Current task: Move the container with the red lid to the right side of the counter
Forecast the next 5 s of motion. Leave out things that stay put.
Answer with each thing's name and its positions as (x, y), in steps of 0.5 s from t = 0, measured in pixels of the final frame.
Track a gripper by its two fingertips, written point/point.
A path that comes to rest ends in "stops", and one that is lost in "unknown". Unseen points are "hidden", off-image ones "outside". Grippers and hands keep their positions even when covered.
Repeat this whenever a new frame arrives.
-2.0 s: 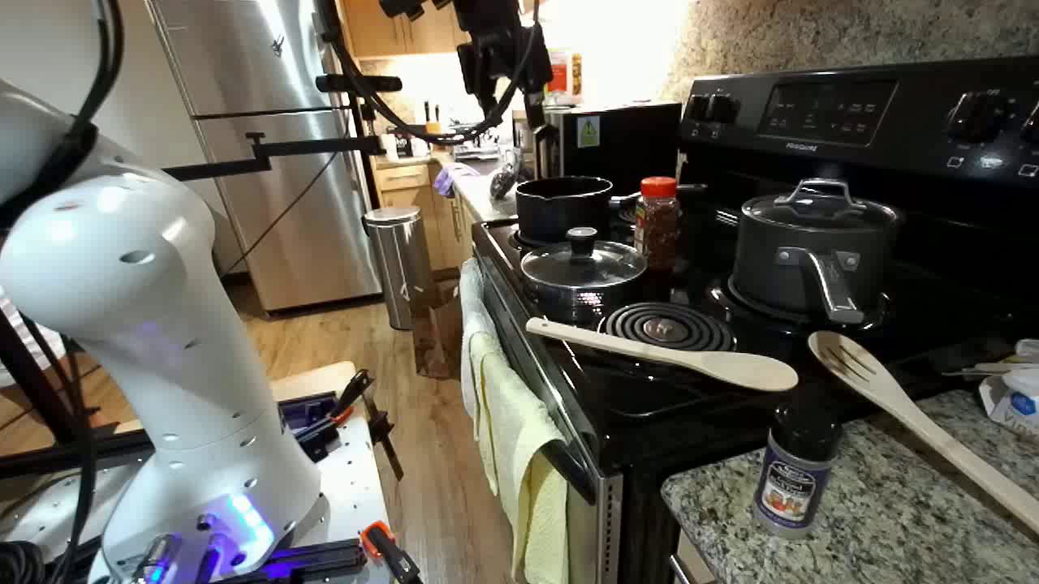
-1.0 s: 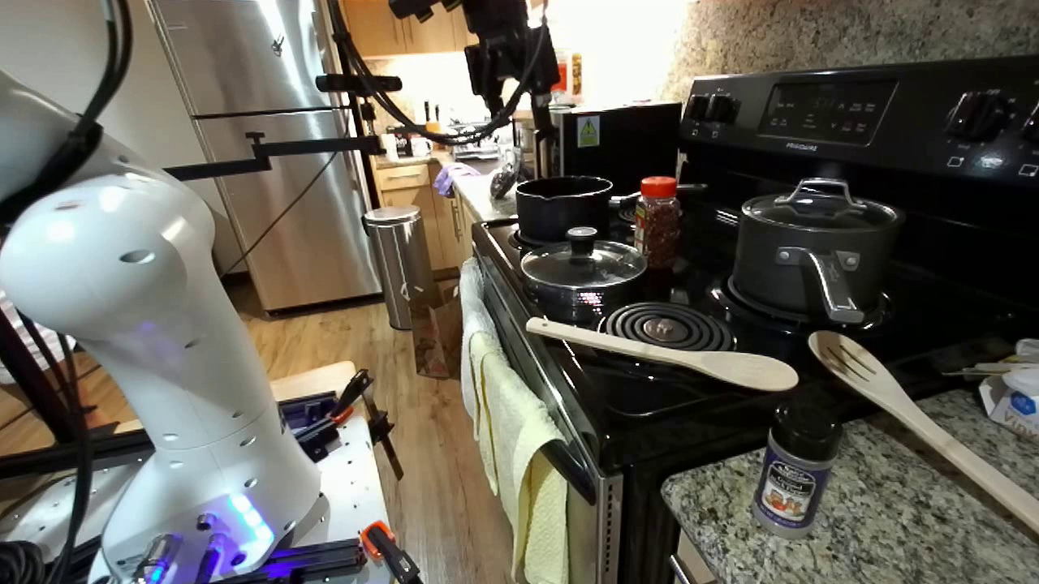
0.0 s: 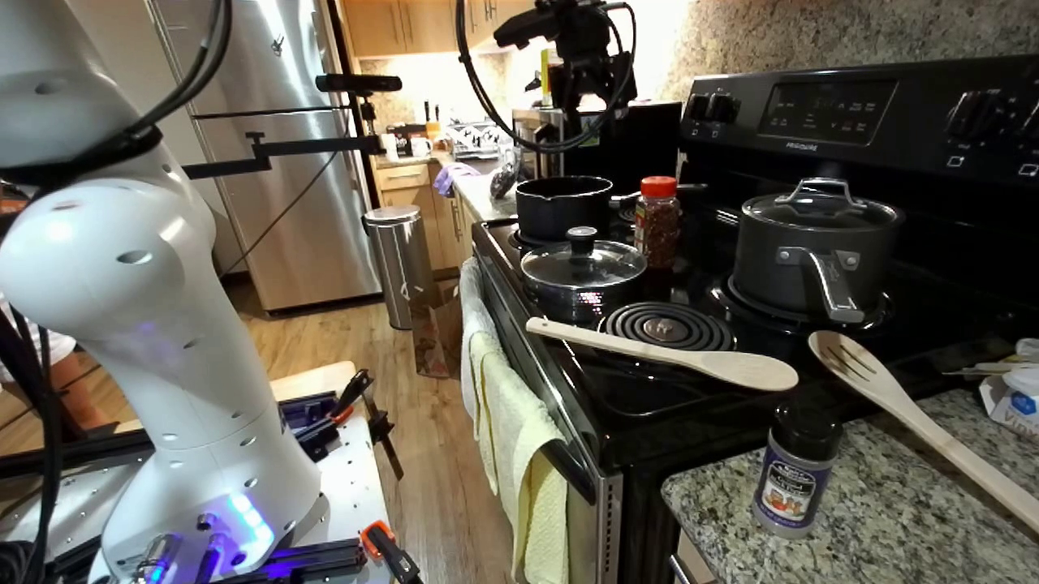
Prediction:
spice container with red lid: (657, 224) (657, 224) (657, 224) (657, 224) (657, 224) (657, 224) (657, 224) (659, 224) (670, 210) (682, 196) (702, 179)
gripper: (618, 137)/(579, 137) (653, 163)/(621, 163) (664, 174)/(640, 170) (664, 172)/(648, 166) (689, 165)/(663, 167) (689, 176)/(668, 175) (659, 192)/(641, 181) (659, 197)/(647, 191) (665, 195)/(653, 189) (687, 154)/(674, 149) (689, 156)/(676, 150)

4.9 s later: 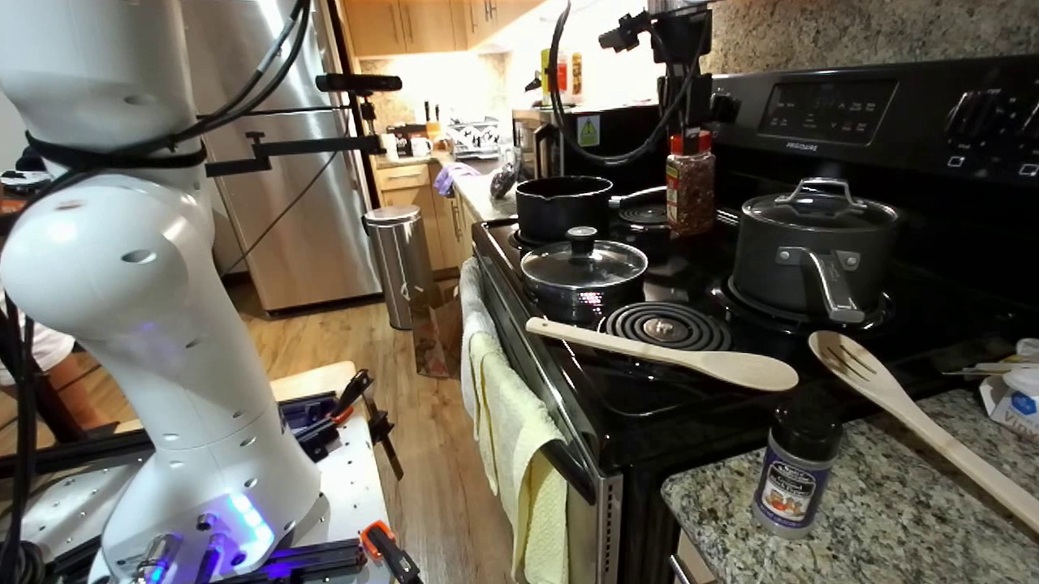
spice container with red lid: (690, 185) (737, 162) (785, 144) (843, 139) (910, 141) (968, 154) (970, 167) (1015, 243) (1023, 317) (1024, 382) (1014, 485)
gripper: (689, 154)/(676, 149) (724, 128)/(712, 124) (798, 99)/(785, 96) (832, 69)/(818, 67) (876, 70)/(855, 70) outside/(985, 64) (1037, 78)/(977, 77) outside outside outside outside

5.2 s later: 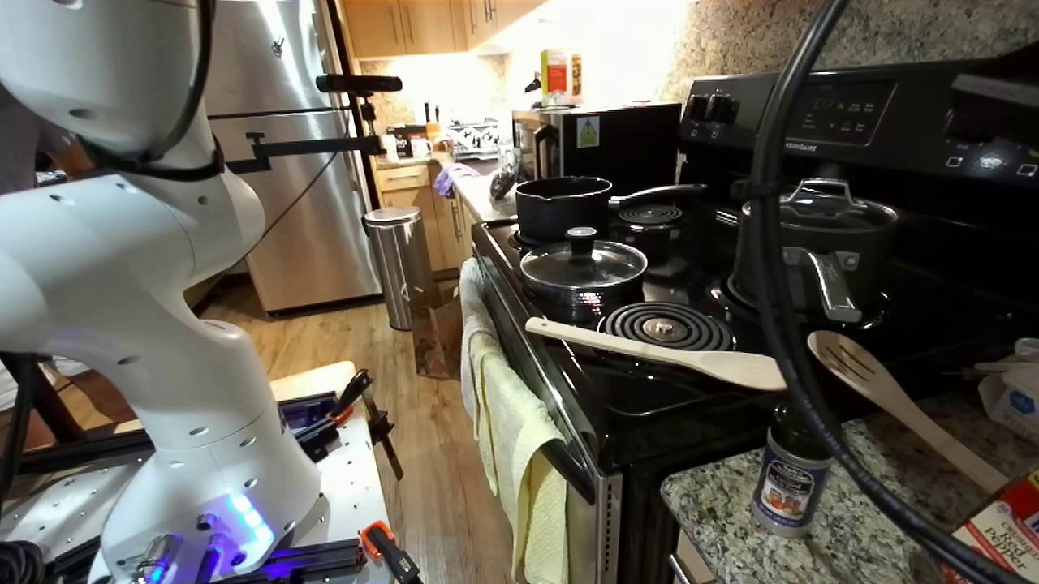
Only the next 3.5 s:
spice container with red lid: (1007, 540) (1010, 540) (1002, 543) (1000, 541) (988, 530) (984, 528) (992, 540) (992, 531)
gripper: outside outside outside outside outside/(1004, 462) outside/(977, 484) outside/(980, 493) outside/(936, 440)

